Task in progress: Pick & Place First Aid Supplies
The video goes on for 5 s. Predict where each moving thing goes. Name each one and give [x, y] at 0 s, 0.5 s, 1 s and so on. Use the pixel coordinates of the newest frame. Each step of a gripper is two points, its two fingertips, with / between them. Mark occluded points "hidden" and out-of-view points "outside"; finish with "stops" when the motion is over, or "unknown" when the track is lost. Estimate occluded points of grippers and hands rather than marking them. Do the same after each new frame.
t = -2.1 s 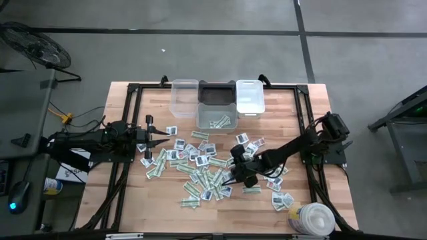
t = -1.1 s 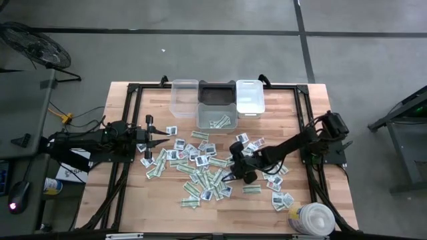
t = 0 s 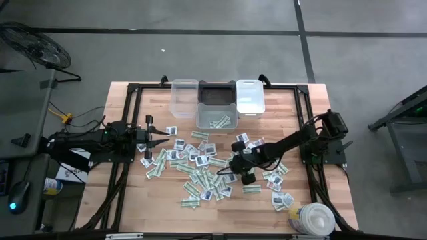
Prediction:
green wrapped bandage: [231, 161] [231, 161] [231, 161] [231, 161] hidden hidden hidden hidden [215, 118] stops
robot's right gripper: [235, 165]/[235, 165] [233, 162]/[233, 162] [232, 161]/[232, 161] [228, 153]/[228, 153] [221, 133]/[221, 133] [215, 121]/[215, 121] [214, 117]/[214, 117] [216, 120]/[217, 116] [235, 132]/[238, 129] [248, 146]/[252, 144] [249, 150]/[253, 149]

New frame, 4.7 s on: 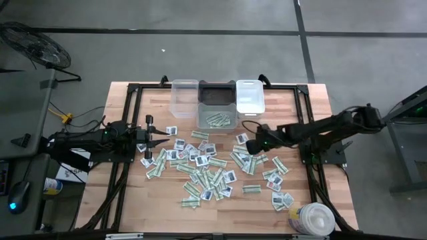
green wrapped bandage: [242, 150] [242, 150] [242, 150] [242, 150] [241, 149] [237, 148] [229, 144] [221, 138] [220, 126] [223, 117] [220, 121]
robot's right gripper: [250, 149]/[254, 148] [249, 150]/[253, 150] [247, 153]/[251, 153] [246, 152]/[250, 152] [248, 151]/[248, 150] [244, 150]/[244, 150] [235, 148]/[235, 148] [229, 141]/[229, 141] [227, 127]/[227, 127] [229, 119]/[229, 119] [224, 122]/[224, 122]

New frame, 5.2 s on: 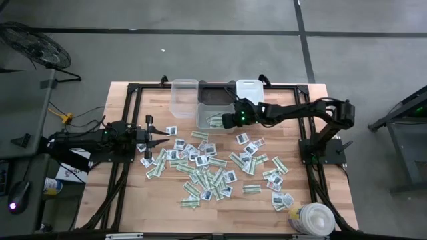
gray plastic container: [218, 117] [218, 117] [232, 133] [238, 136] [238, 135] [237, 135] [228, 134] [225, 133] [223, 133] [216, 126] [214, 124]
green wrapped bandage: [215, 118] [215, 118] [228, 131] [232, 135] [232, 135] [231, 135] [223, 133] [220, 132] [217, 132] [211, 126] [209, 125]
green wrapped bandage: [220, 122] [218, 125] [231, 140] [236, 143] [237, 143] [236, 143] [228, 142] [225, 141] [223, 140] [217, 134] [216, 132]
square alcohol wipe packet: [242, 139] [242, 139] [254, 149] [256, 152] [256, 152] [256, 152] hidden hidden [256, 152] stops
green wrapped bandage: [200, 135] [200, 135] [211, 143] [212, 144] [212, 144] [212, 144] [206, 143] [203, 143] [201, 143] stops
robot's right gripper: [225, 122]/[225, 122] [225, 124]/[229, 123] [249, 141]/[252, 138] [246, 132]/[250, 129] [268, 144]/[272, 140] [261, 145]/[263, 139] [247, 144]/[249, 139] [244, 151]/[247, 147] [232, 154]/[234, 150] [223, 139]/[225, 134] [215, 146]/[216, 141]

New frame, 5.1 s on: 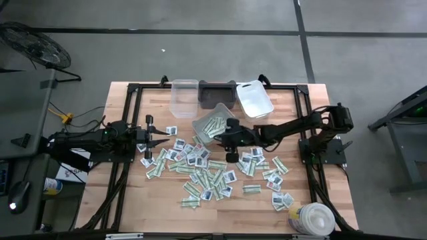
green wrapped bandage: [252, 167] [252, 167] [252, 167] [252, 167] [252, 167] [252, 167] [252, 167] [251, 167] [246, 160] [236, 142] [216, 127]
robot's right gripper: [217, 144]/[217, 138] [241, 150]/[244, 146] [256, 160]/[260, 158] [253, 160]/[257, 158] [253, 162]/[257, 160] [253, 162]/[256, 159] [254, 162]/[255, 160] [254, 160]/[254, 160] [252, 157]/[252, 157] [241, 138]/[241, 138] [220, 122]/[220, 122]

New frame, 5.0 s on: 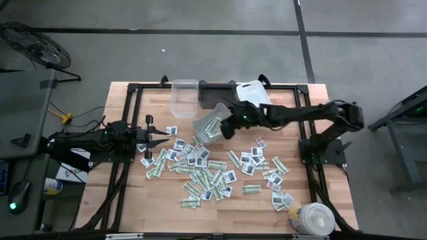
robot's right gripper: [220, 122]/[220, 122] [219, 122]/[219, 122] [221, 124]/[224, 121] [245, 135]/[250, 132] [255, 142]/[260, 139] [258, 144]/[264, 142] [257, 146]/[263, 143] [259, 145]/[262, 143] [259, 143]/[259, 143] [249, 125]/[249, 125] [253, 110]/[253, 110]

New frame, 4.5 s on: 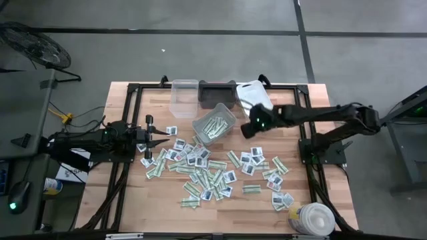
square alcohol wipe packet: [256, 152] [256, 152] [256, 152] [256, 152] [256, 152] [256, 152] [256, 152] [256, 152] [255, 152] [252, 147] [248, 141]
robot's right gripper: [249, 125]/[249, 125] [253, 110]/[253, 110] [253, 109]/[254, 109] [252, 111]/[256, 110] [259, 128]/[262, 123] [263, 149]/[264, 143] [262, 157]/[261, 151] [263, 156]/[261, 151] [262, 157]/[259, 151] [261, 155]/[260, 153] [258, 153]/[258, 153]

